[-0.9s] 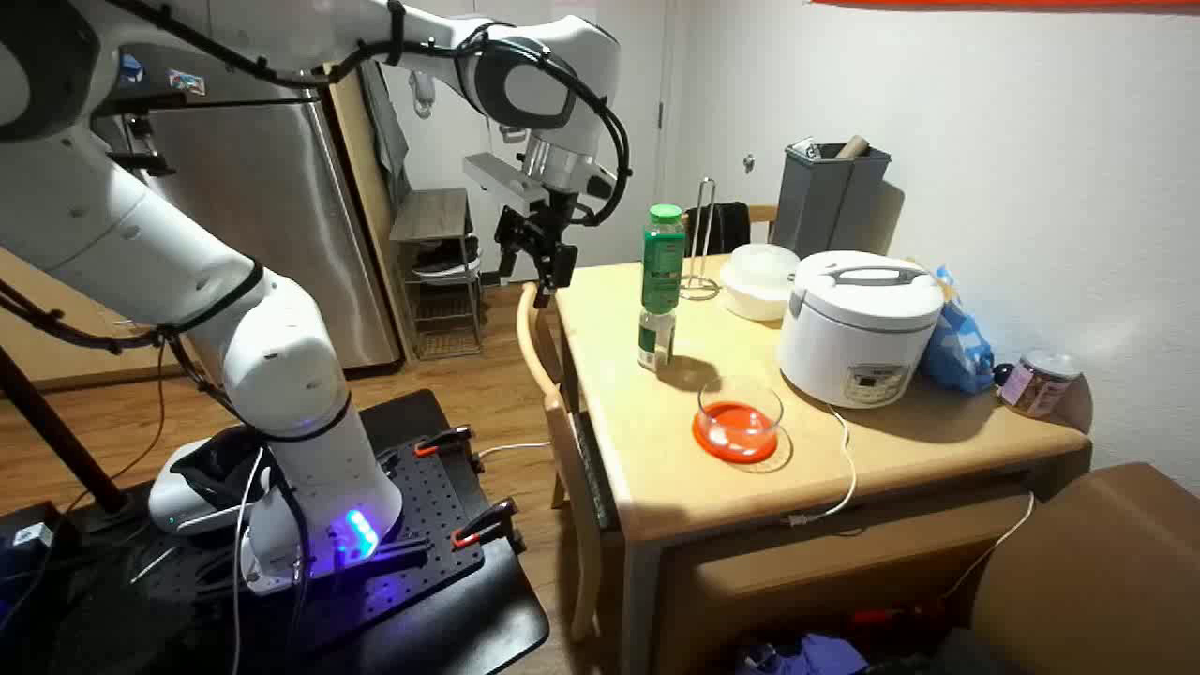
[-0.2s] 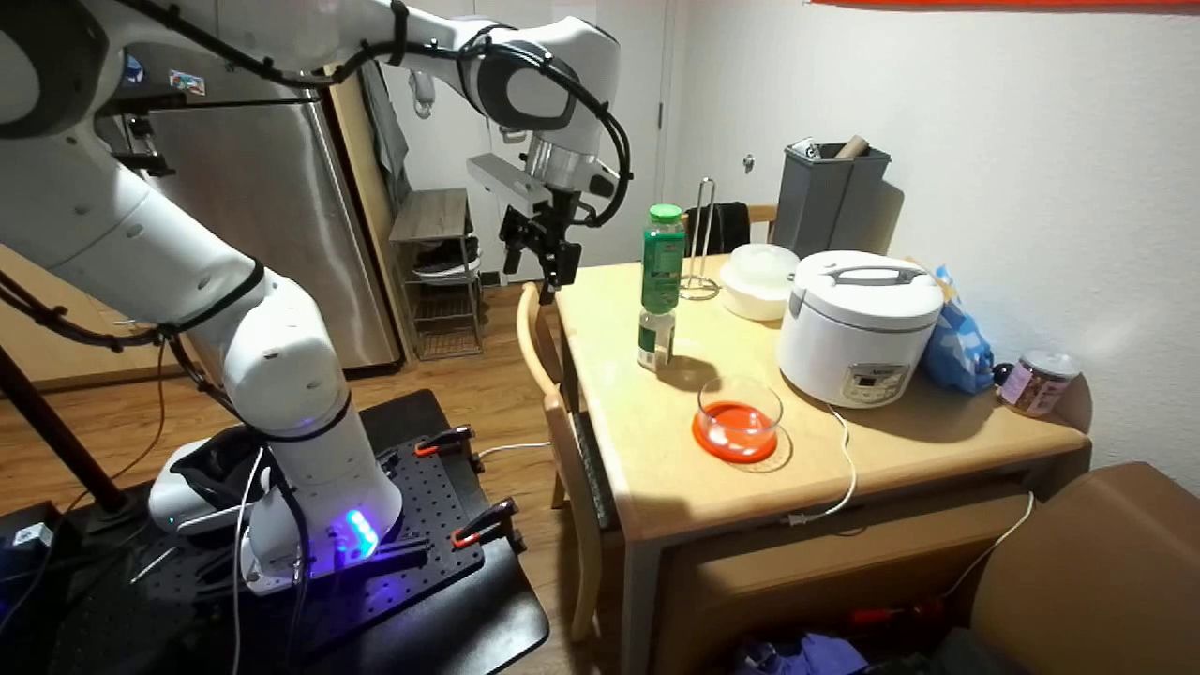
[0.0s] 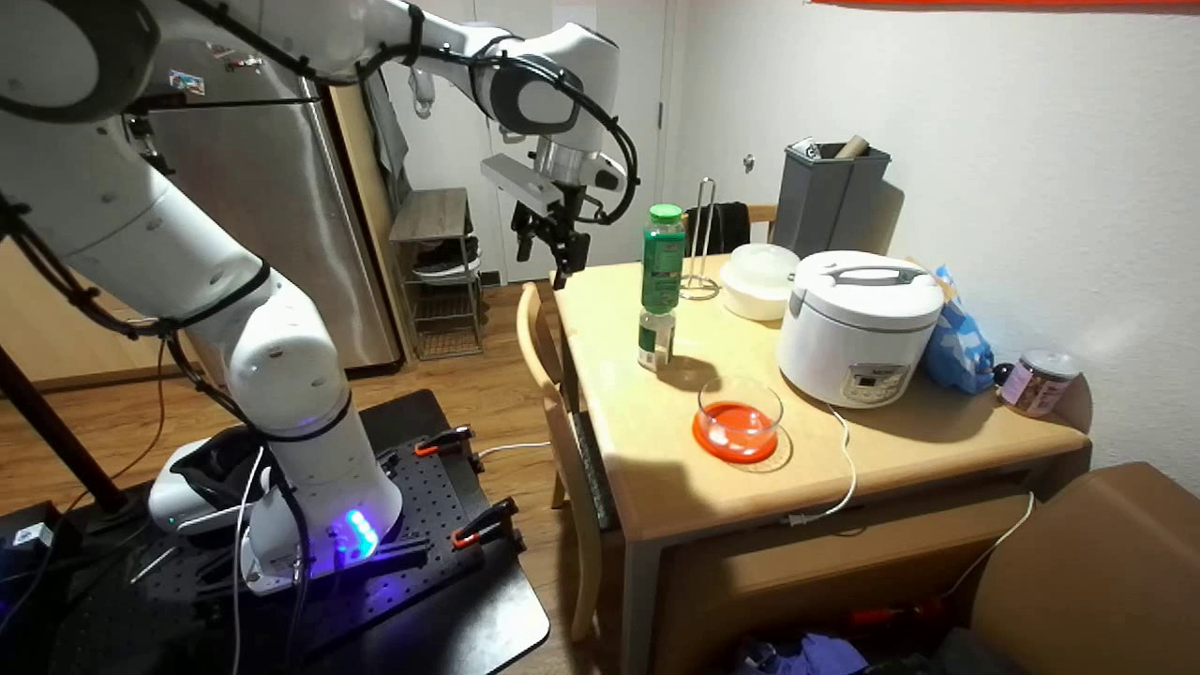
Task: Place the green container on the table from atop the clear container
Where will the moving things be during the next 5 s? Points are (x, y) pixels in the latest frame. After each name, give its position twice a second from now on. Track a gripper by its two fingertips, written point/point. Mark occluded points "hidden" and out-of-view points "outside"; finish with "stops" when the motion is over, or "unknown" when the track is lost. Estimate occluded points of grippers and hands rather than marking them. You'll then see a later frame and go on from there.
gripper: (558, 288)/(524, 262) (584, 250)/(548, 233) (612, 218)/(576, 202) (630, 201)/(593, 186) (633, 207)/(597, 192) (656, 188)/(619, 180) (670, 186)/(633, 180) (683, 195)/(646, 187) (685, 201)/(649, 191) (679, 209)/(644, 197) (677, 215)/(644, 201)

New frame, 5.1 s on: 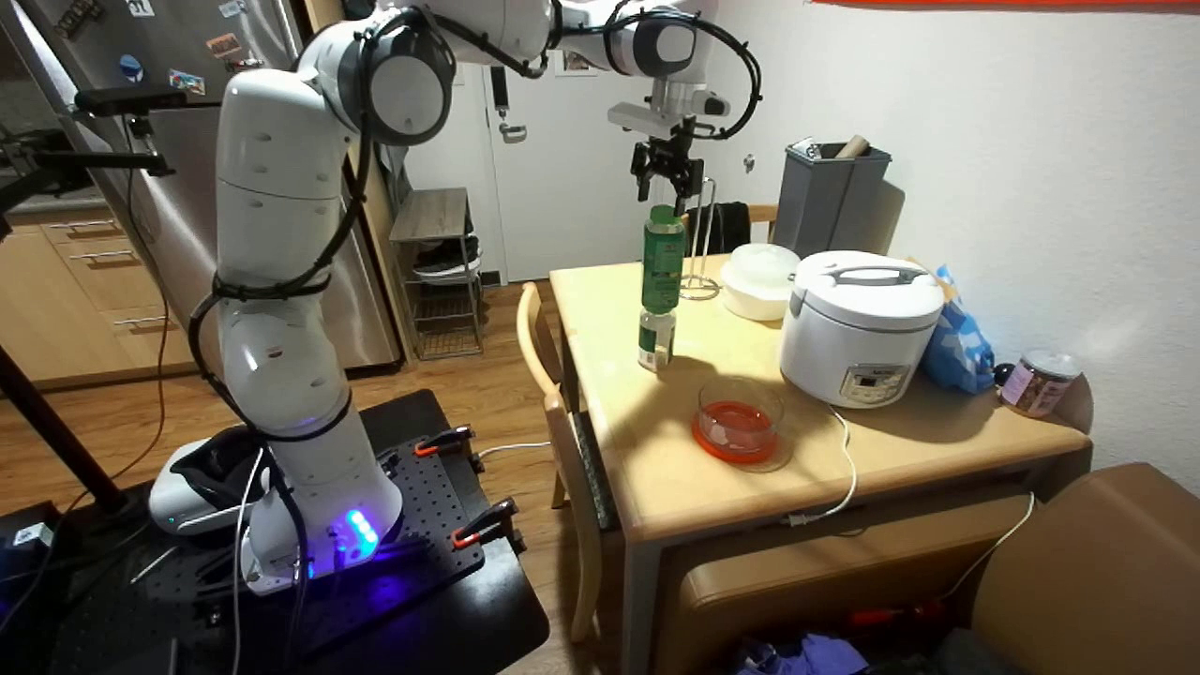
tall green container: (662, 261) (663, 260) (663, 259) (664, 257) (664, 234) (653, 220) (632, 223) (624, 243) (634, 266) (645, 280) (650, 286)
gripper: (677, 216)/(644, 202) (676, 222)/(644, 208) (670, 227)/(649, 217) (673, 222)/(651, 212) (677, 199)/(655, 190) (660, 187)/(638, 179) (637, 192)/(616, 185) (631, 216)/(610, 209) (642, 243)/(621, 234) (654, 258)/(634, 249) (657, 262)/(637, 253)

